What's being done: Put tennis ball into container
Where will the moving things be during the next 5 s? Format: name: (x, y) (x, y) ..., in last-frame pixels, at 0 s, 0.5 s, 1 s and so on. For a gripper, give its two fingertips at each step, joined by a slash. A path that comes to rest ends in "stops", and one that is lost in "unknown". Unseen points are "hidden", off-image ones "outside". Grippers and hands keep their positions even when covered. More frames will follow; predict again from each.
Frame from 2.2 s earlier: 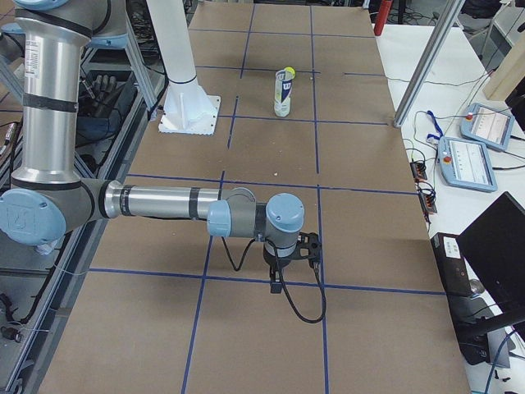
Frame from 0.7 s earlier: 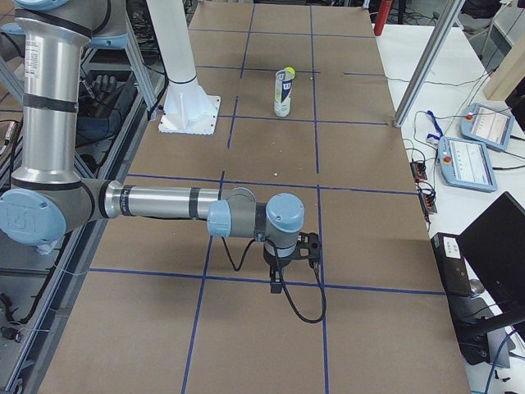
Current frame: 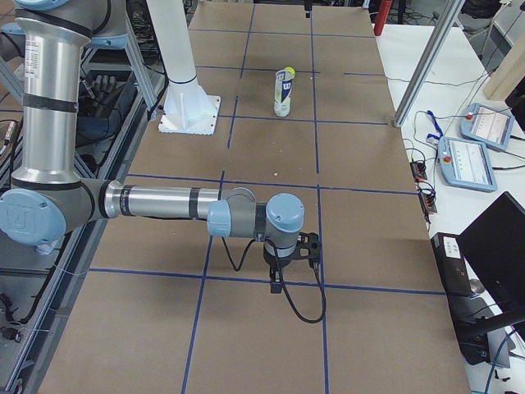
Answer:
yellow tennis ball: (289, 73) (289, 73) (289, 73) (289, 73) (289, 73) (289, 73) (290, 57) (291, 42) (289, 51) (288, 60) (286, 71)
robot's left gripper: (309, 15)/(307, 21) (305, 44)/(305, 52) (297, 63)/(298, 70) (293, 69)/(294, 77) (289, 74)/(289, 83) (289, 76)/(289, 82) (288, 65)/(289, 70) (291, 42)/(293, 47) (289, 51)/(294, 56) (285, 67)/(291, 73) (284, 67)/(291, 74)

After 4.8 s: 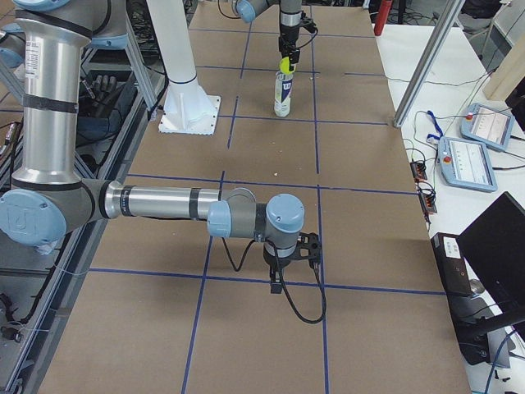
yellow tennis ball: (287, 66) (284, 78) stops
robot's left gripper: (285, 68)/(291, 74) (283, 66)/(291, 73) (281, 62)/(289, 71) (291, 49)/(293, 58) (308, 26)/(306, 34) (311, 3)/(306, 11) outside/(293, 4) (288, 0)/(286, 6) stops

